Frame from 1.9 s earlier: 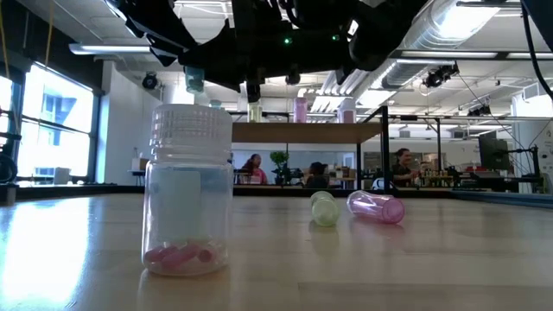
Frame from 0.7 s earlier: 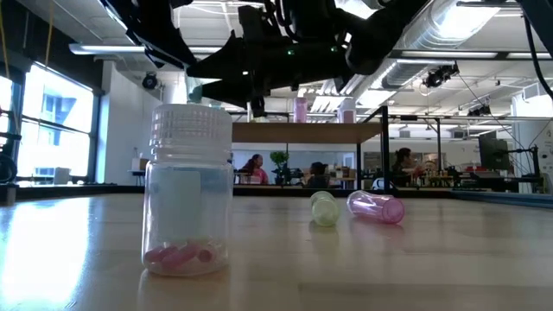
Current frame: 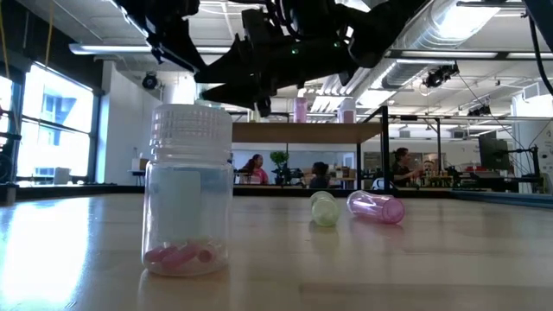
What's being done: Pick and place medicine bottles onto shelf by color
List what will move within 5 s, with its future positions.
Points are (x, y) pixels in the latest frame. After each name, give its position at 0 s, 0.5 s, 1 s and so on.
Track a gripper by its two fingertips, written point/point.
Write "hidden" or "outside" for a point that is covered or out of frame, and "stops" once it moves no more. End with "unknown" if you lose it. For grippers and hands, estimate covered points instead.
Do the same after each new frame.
teal medicine bottle: (200, 89) (204, 97) (207, 105) stops
robot's left gripper: (204, 74)/(205, 71) (204, 89)/(207, 87) (209, 101)/(212, 99) (209, 101)/(212, 99) (211, 99)/(216, 95) (208, 80)/(214, 75) (214, 55)/(216, 47) (221, 65)/(220, 51) (214, 74)/(212, 60) stops
robot's right gripper: (195, 78)/(202, 94) (223, 52)/(230, 67) (233, 53)/(240, 67) (234, 54)/(241, 68) (234, 57)/(241, 70) (248, 56)/(254, 69) (294, 76)/(300, 91) (344, 102)/(356, 115) (374, 129)/(395, 140) (363, 177)/(388, 187) (369, 219)/(395, 224)

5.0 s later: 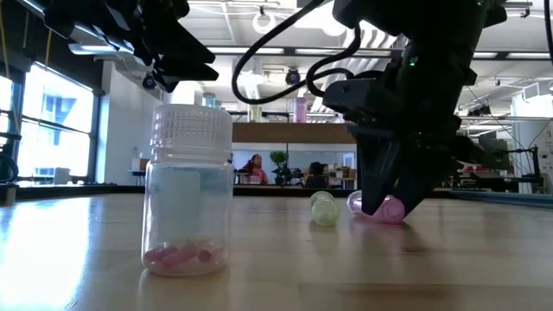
pink medicine bottle: (376, 207) (375, 198) (324, 86) (300, 1) hidden hidden hidden hidden (261, 31) (254, 72) (253, 78)
robot's left gripper: (218, 76)/(215, 61) (218, 76)/(215, 61) (228, 55)/(222, 37) (266, 14)/outside outside outside outside outside (271, 44)/(268, 35) (263, 78)/(261, 71) (262, 82)/(260, 75)
robot's right gripper: (369, 219)/(395, 224) (373, 206)/(383, 208) (320, 94)/(329, 101) outside outside outside outside outside/(261, 0) outside/(288, 5) (271, 3)/(275, 24) (246, 35)/(251, 52)

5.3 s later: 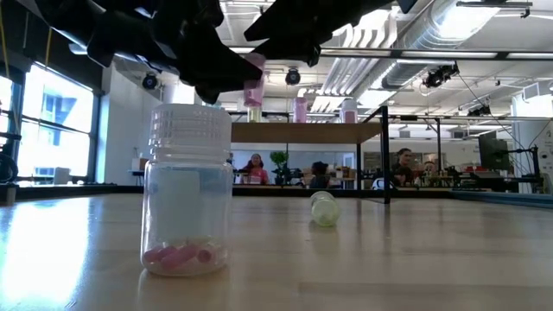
pink medicine bottle: (254, 79) (257, 71) (258, 67) (260, 64) (276, 41) (306, 25) (310, 78) (306, 96) (299, 105) stops
robot's left gripper: (263, 83)/(262, 77) (267, 72)/(266, 66) (268, 69)/(267, 63) (268, 69)/(267, 63) (268, 74)/(267, 63) (267, 77)/(267, 66) (267, 77)/(267, 67) (266, 80)/(266, 70) stops
robot's right gripper: (246, 38)/(252, 56) (247, 41)/(253, 58) (248, 45)/(252, 57) (249, 47)/(252, 56) (267, 17)/(270, 27) (304, 10)/(308, 15) (305, 68)/(309, 73) (295, 88)/(300, 92) (292, 94)/(296, 98) stops

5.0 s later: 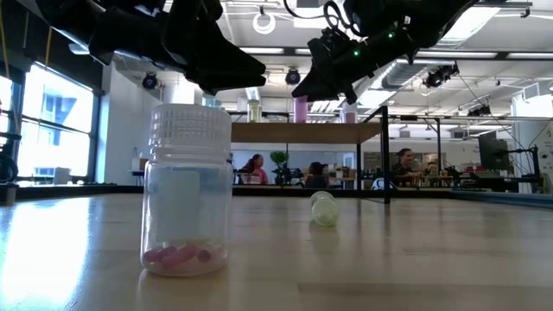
clear bottle with pink pills: (188, 190) (188, 190) (188, 190) (188, 190) (188, 190) (188, 190) (188, 190) (188, 190) (188, 190) (188, 190) (189, 178)
robot's left gripper: (266, 81)/(266, 72) (266, 81)/(266, 72) (264, 86)/(264, 76) (261, 92)/(260, 82) (246, 81)/(243, 66) (221, 67)/(204, 40) (187, 47)/(153, 7) (170, 38)/outside (172, 39)/outside stops
robot's right gripper: (293, 98)/(298, 102) (292, 98)/(299, 104) (294, 87)/(301, 93) (301, 74)/(307, 81) (306, 54)/(308, 65) outside/(329, 12) outside outside/(239, 18) (146, 38)/(152, 86) (173, 125)/(173, 144) (173, 127)/(172, 141)

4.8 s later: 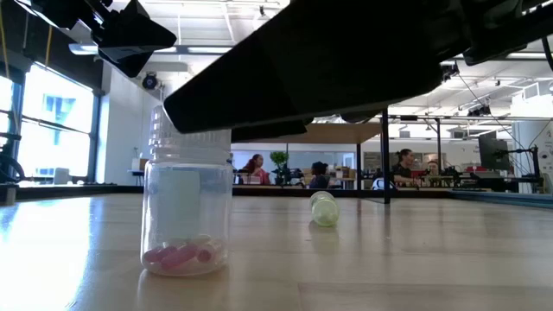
clear bottle with pink pills: (188, 190) (192, 159) (232, 107) (294, 40) (348, 40) (377, 62) (357, 91) (355, 105) stops
robot's left gripper: (172, 39)/outside (172, 39)/outside (173, 39)/outside (179, 35)/outside (223, 55)/(214, 35) (234, 70)/(232, 55) (239, 76)/(241, 63) stops
robot's right gripper: (172, 125)/(172, 142) (175, 132)/(174, 140) (223, 33)/(226, 43) outside (340, 27)/(344, 25) (370, 49)/(374, 50) (350, 79)/(355, 82) (348, 94)/(353, 97) (348, 99)/(353, 101) stops

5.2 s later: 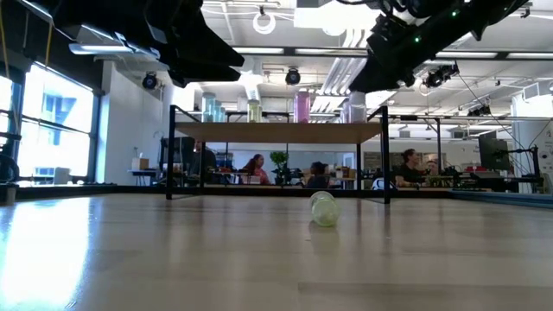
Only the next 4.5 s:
yellow-green medicine bottle: (325, 209) (325, 209) (325, 209) (325, 209) (325, 209) (325, 209) (329, 209) (336, 208) (323, 169) (304, 60)
robot's left gripper: (241, 77)/(244, 64) (239, 85)/(242, 73) (242, 89)/(242, 77) (227, 114)/(226, 104) (225, 116)/(224, 106) (225, 116)/(224, 106) (225, 116)/(224, 106) (225, 116)/(224, 106) (225, 115)/(222, 104) (245, 72)/(235, 51)
robot's right gripper: (349, 90)/(357, 94) (351, 59)/(355, 67) (350, 9)/(352, 26) (329, 34)/(341, 57) (318, 101)/(344, 127) (319, 172)/(349, 191) (314, 205)/(346, 219) (334, 215)/(354, 223) (332, 202)/(344, 207) (293, 59)/(299, 68)

